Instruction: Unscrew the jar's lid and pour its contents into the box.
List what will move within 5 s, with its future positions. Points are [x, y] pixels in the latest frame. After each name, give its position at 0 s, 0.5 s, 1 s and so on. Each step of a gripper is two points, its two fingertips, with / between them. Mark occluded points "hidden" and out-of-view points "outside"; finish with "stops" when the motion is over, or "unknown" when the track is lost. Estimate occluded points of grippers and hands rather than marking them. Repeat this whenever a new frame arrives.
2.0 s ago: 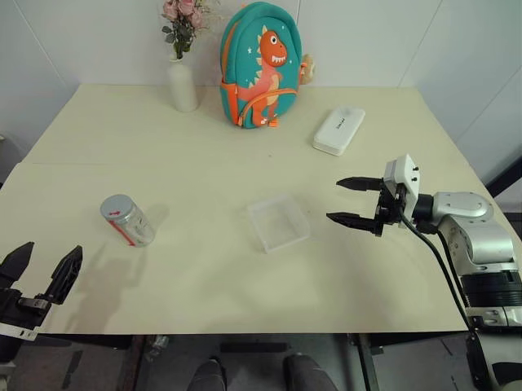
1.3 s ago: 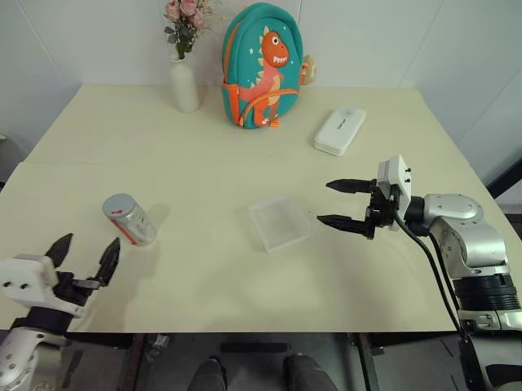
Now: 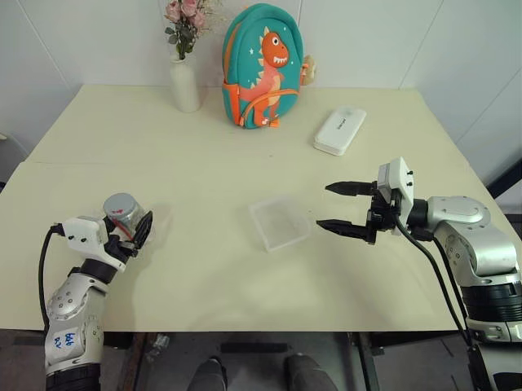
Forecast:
silver jar: [130, 222] [135, 199] [182, 187] [220, 188] [234, 186] [236, 188] [236, 193] [236, 198] [237, 203] [237, 199] [237, 195]
gray lid with red arrow: [119, 206] [124, 180] [176, 163] [216, 165] [232, 164] [234, 165] [234, 168] [233, 172] [235, 177] [236, 174] [236, 171]
left gripper: [113, 211]/[152, 211] [121, 191]/[153, 189] [175, 173]/[201, 184] [215, 171]/[235, 190] [230, 170]/[247, 191] [233, 172]/[250, 194] [236, 176]/[251, 198] [237, 179]/[252, 204] [238, 182]/[253, 210] [239, 182]/[254, 207] [237, 176]/[253, 201]
right gripper: [325, 187]/[316, 222] [318, 170]/[307, 206] [278, 145]/[257, 183] [255, 136]/[226, 167] [241, 144]/[211, 173] [233, 147]/[209, 176] [227, 151]/[210, 180] [218, 156]/[210, 187] [217, 161]/[214, 195] [197, 151]/[189, 207] [208, 145]/[195, 191]

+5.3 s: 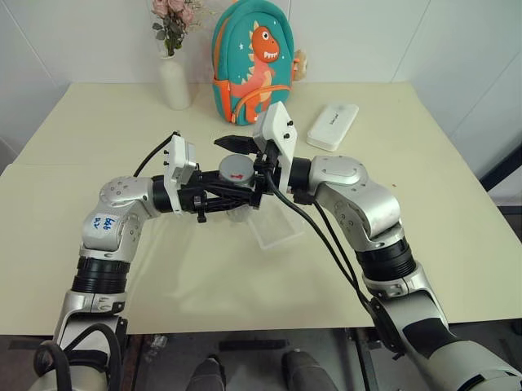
silver jar: [237, 192] [228, 192] [216, 193] [222, 194] [229, 197] [231, 199] [230, 198] [227, 198] [230, 195] [234, 192] [234, 191]
gray lid with red arrow: [237, 169] [225, 168] [212, 168] [218, 169] [225, 172] [228, 175] [226, 174] [223, 174] [225, 170] [230, 167] [230, 167]
left gripper: [236, 173]/[253, 197] [225, 174]/[243, 197] [212, 176]/[234, 195] [219, 177]/[239, 198] [227, 179]/[245, 202] [230, 181]/[248, 204] [227, 180]/[246, 203] [224, 180]/[243, 202] [227, 177]/[245, 200] [231, 176]/[248, 198] [232, 175]/[249, 198]
right gripper: [214, 142]/[198, 182] [217, 142]/[203, 182] [239, 142]/[227, 182] [225, 137]/[212, 179] [210, 139]/[197, 181] [207, 143]/[196, 187] [221, 145]/[210, 188] [240, 144]/[229, 187] [231, 142]/[219, 184] [213, 141]/[199, 181] [213, 140]/[198, 180]

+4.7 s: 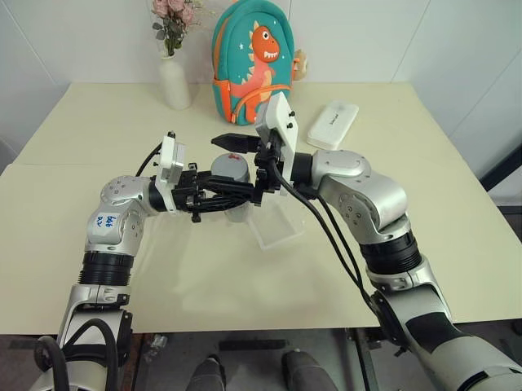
right gripper: [210, 141]/[197, 180] [214, 140]/[200, 179] [231, 142]/[216, 182] [249, 147]/[236, 187] [248, 137]/[236, 180] [218, 140]/[203, 180] [213, 138]/[199, 178] [215, 138]/[200, 178] [223, 139]/[208, 180] [230, 141]/[216, 181] [234, 141]/[220, 183]

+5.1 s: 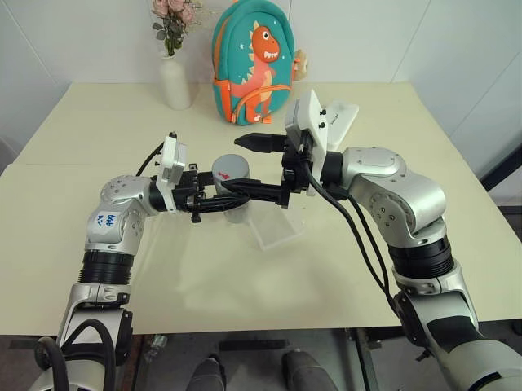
right gripper: [234, 141]/[221, 183] [225, 143]/[212, 186] [224, 145]/[213, 187] [229, 147]/[220, 189] [232, 152]/[222, 192] [230, 156]/[223, 187] [231, 157]/[224, 187] [229, 155]/[223, 186] [227, 153]/[222, 183] stops

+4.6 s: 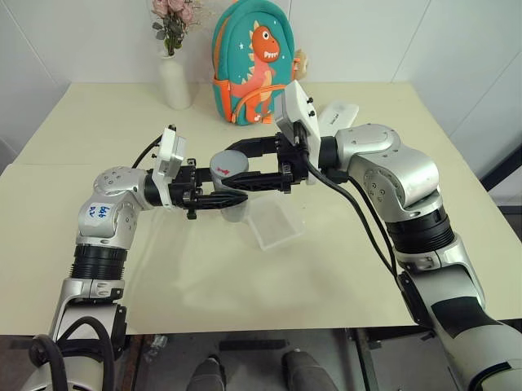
silver jar: [232, 191] [233, 193] [236, 203] [227, 197] [201, 164] [206, 154] [212, 143] [258, 161] [286, 164] [292, 160] [237, 145]
gray lid with red arrow: [229, 165] [229, 166] [233, 143] [267, 116] [321, 147] [334, 184] [347, 221] stops
left gripper: [231, 173]/[248, 196] [231, 175]/[248, 198] [236, 186]/[251, 208] [229, 182]/[244, 204] [202, 149]/[221, 173] [211, 138]/[224, 165] [221, 126]/[228, 158] [274, 154]/[257, 167] [301, 169]/[284, 165] [305, 169]/[294, 160] [245, 133]/[243, 152]
right gripper: [225, 151]/[221, 181] [225, 152]/[222, 183] [228, 127]/[224, 163] [264, 101]/[255, 136] [324, 136]/[308, 160] [338, 171]/[321, 196] [353, 206]/[333, 232] [359, 206]/[341, 235] [365, 206]/[345, 235] [369, 204]/[349, 232] [366, 198]/[349, 227]

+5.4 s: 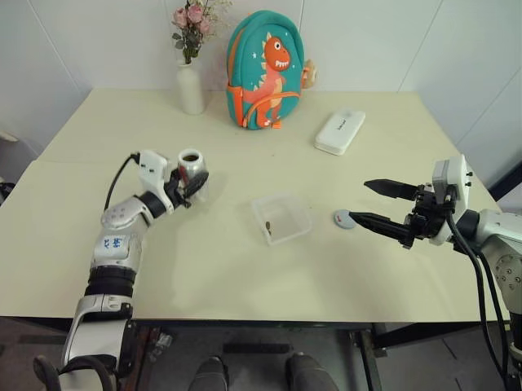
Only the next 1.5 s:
silver jar: [193, 175] [198, 187] [195, 193] [191, 195]
left gripper: [187, 165]/[208, 173] [191, 176]/[213, 184] [178, 182]/[207, 199] [166, 190]/[188, 211]
right gripper: [364, 183]/[348, 213] [356, 183]/[341, 213] [353, 181]/[338, 212] [351, 178]/[337, 209]

